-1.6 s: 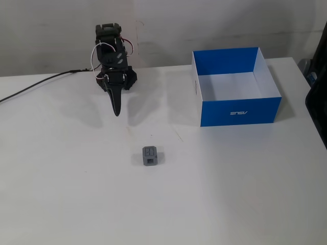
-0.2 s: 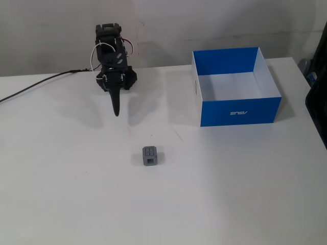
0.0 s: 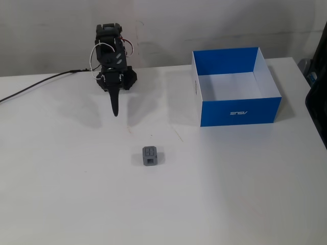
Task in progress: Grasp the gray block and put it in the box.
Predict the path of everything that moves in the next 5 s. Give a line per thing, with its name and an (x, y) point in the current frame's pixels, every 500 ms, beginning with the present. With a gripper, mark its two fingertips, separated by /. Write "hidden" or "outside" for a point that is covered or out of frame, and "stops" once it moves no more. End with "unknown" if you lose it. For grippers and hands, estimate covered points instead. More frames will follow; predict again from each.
black robot gripper: (115, 115)/(116, 116) (116, 114)/(116, 115) (116, 113)/(116, 114) (123, 115)/(124, 116) (131, 119)/(134, 121) (133, 122)/(143, 130) (134, 126)/(146, 135) (135, 133)/(148, 144) (137, 139)/(150, 151) (139, 144)/(153, 157) (142, 150)/(155, 162)

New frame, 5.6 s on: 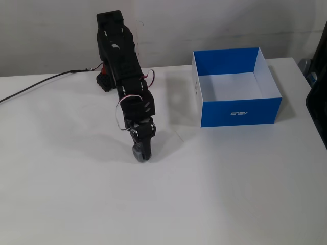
gray block: (142, 152) (137, 138) (145, 113) (165, 86) (186, 60) (204, 49) (228, 65) (250, 99) stops
black robot gripper: (139, 149)/(147, 160) (134, 136)/(143, 146) (141, 111)/(152, 119) (159, 85)/(173, 89) (180, 61)/(196, 62) (197, 52)/(214, 50) (214, 52)/(236, 45) (219, 57)/(252, 42) (205, 68)/(227, 63) (177, 77)/(190, 74) (149, 86)/(154, 86)

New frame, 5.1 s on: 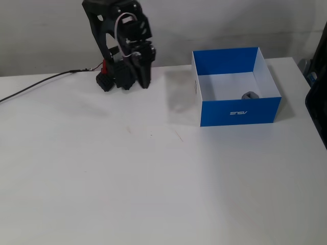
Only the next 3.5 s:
black robot gripper: (144, 88)/(146, 88) (122, 100)/(124, 101) (115, 112)/(116, 113) (113, 116)/(114, 117) stops

